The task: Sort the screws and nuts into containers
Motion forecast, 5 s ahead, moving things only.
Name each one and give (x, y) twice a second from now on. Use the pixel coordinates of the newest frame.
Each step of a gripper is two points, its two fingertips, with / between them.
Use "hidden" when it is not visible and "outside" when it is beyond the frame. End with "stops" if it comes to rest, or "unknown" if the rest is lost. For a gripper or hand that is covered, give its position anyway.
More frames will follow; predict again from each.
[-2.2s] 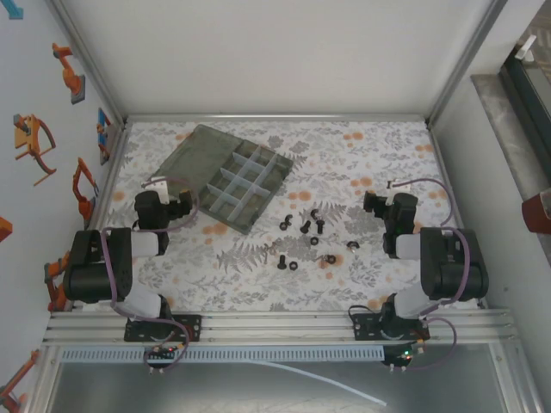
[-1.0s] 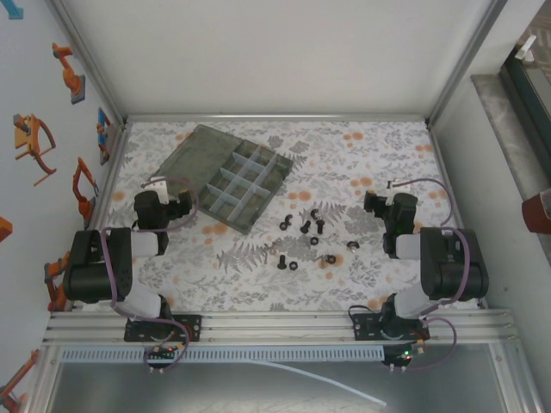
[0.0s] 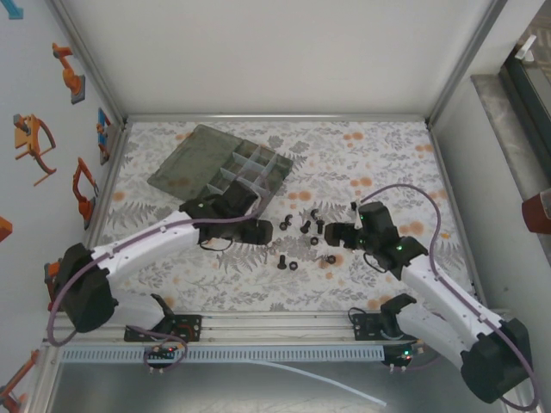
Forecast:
black hex bolt: (282, 262) (282, 262) (282, 262) (282, 262) (283, 261) hidden hidden (266, 241) (268, 241) (270, 239) (274, 237)
robot's left gripper: (243, 229)/(265, 232) (273, 246)/(286, 248) (277, 258)/(287, 259) (277, 262)/(287, 264) (280, 261)/(286, 262) (281, 243)/(286, 243) (267, 221)/(273, 221) (247, 211)/(253, 211) (256, 240)/(266, 242) (264, 232)/(273, 235) (270, 230)/(280, 233)
robot's right gripper: (329, 230)/(355, 232) (310, 262)/(337, 259) (314, 262)/(340, 260) (312, 262)/(338, 260) (308, 261)/(335, 259) (304, 257)/(332, 252) (303, 236)/(329, 234) (296, 238)/(322, 234) (298, 243)/(323, 241) stops

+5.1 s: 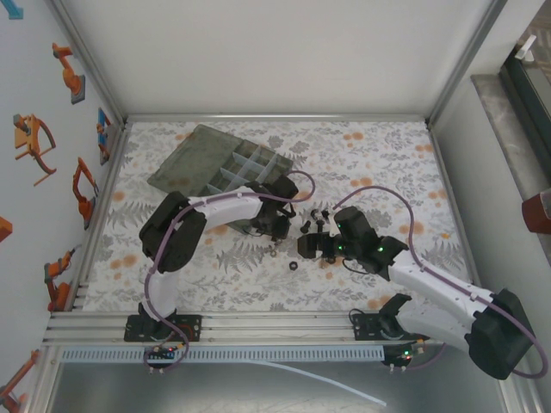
black hex bolt: (275, 237) (272, 234) hidden hidden hidden hidden (252, 212) stops
robot's left gripper: (271, 231)/(280, 234) (272, 229)/(278, 231) (242, 203)/(249, 203) (238, 213)/(244, 214) (236, 205)/(247, 207) (255, 210)/(267, 214) (275, 219)/(287, 223) (277, 220)/(287, 224) (279, 221)/(288, 225) (282, 222)/(289, 225) (279, 224)/(283, 226)
robot's right gripper: (299, 244)/(324, 242) (299, 244)/(324, 242) (297, 244)/(321, 241) (297, 244)/(321, 241) (299, 243)/(324, 240) (304, 249)/(328, 246) (306, 253)/(330, 252) stops

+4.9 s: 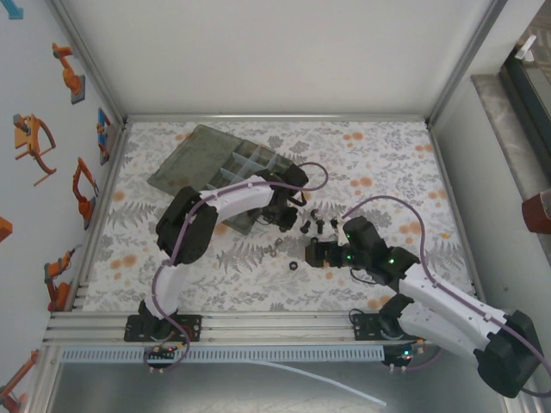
black hex nut: (283, 228) hidden hidden hidden hidden hidden hidden (222, 214) hidden hidden hidden
robot's left gripper: (281, 223)/(285, 225) (277, 224)/(286, 227) (279, 225)/(289, 228) (280, 228)/(286, 230) (281, 218)/(286, 220) (240, 201)/(246, 201) (225, 206)/(231, 206) (219, 207)/(226, 207) (239, 210)/(253, 213) (258, 249)/(266, 252) (260, 257)/(265, 259)
robot's right gripper: (306, 253)/(331, 251) (306, 254)/(330, 252) (306, 254)/(330, 252) (306, 254)/(330, 252) (305, 253)/(330, 251) (287, 233)/(311, 230) (276, 229)/(299, 226) (280, 234)/(302, 230) (296, 242)/(319, 239) (302, 257)/(326, 255) (302, 255)/(325, 252)

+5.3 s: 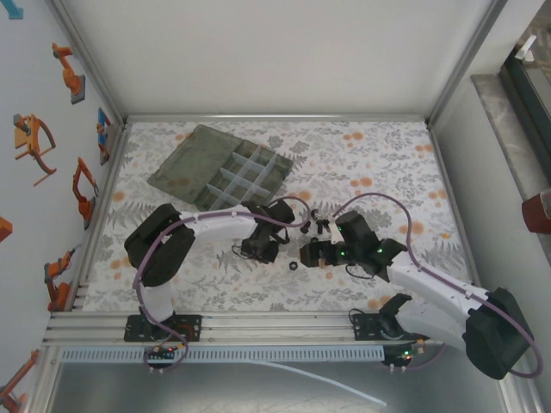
robot's left gripper: (262, 258)/(263, 259) (259, 207)/(259, 207) (264, 176)/(264, 176) (266, 178)/(268, 179) (264, 177)/(271, 178) (263, 228)/(269, 231) (264, 243)/(270, 246) (268, 246)/(273, 248) (271, 248)/(273, 248) (268, 221)/(269, 221) (256, 174)/(259, 174)
robot's right gripper: (301, 255)/(325, 252) (291, 238)/(314, 236) (288, 225)/(310, 224) (290, 223)/(313, 224) (291, 221)/(314, 221) (304, 244)/(327, 245) (304, 245)/(327, 246) (305, 245)/(327, 246) (305, 245)/(327, 246) (298, 234)/(321, 234) (290, 218)/(312, 219)

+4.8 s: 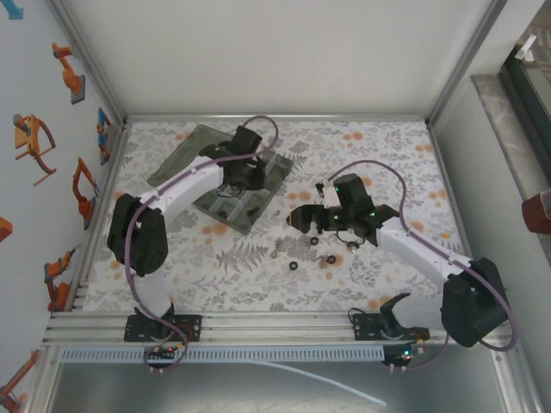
robot's left gripper: (258, 183)/(258, 183) (274, 195)/(281, 197) (268, 202)/(278, 206) (274, 207)/(285, 206) (269, 209)/(278, 203) (268, 211)/(276, 205) (269, 209)/(275, 205) (279, 207)/(281, 207) (275, 186)/(275, 186) (243, 171)/(243, 171) (245, 173)/(249, 171)
robot's right gripper: (291, 219)/(314, 220) (294, 219)/(316, 220) (298, 224)/(319, 225) (300, 230)/(322, 230) (303, 231)/(325, 231) (306, 231)/(328, 232) (307, 231)/(329, 232) (308, 231)/(330, 232) (308, 230)/(329, 231) (299, 212)/(321, 214) (296, 213)/(318, 215)

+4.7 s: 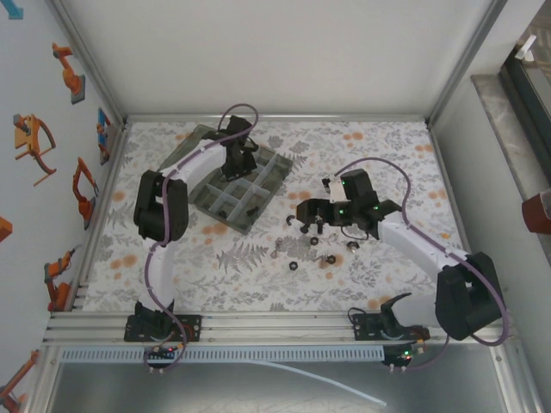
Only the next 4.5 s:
robot's left gripper: (245, 173)/(245, 173) (244, 172)/(250, 170) (279, 200)/(291, 202) (289, 214)/(297, 217) (287, 218)/(294, 221) (289, 217)/(291, 217) (250, 180)/(251, 180) (232, 184)/(233, 184) (230, 187)/(236, 187) (263, 225)/(273, 229)
robot's right gripper: (297, 213)/(319, 216) (296, 212)/(318, 214) (311, 235)/(333, 238) (314, 239)/(337, 241) (314, 239)/(338, 241) (315, 239)/(338, 241) (309, 229)/(332, 232) (297, 216)/(318, 218) (296, 216)/(318, 218) (306, 238)/(328, 240)

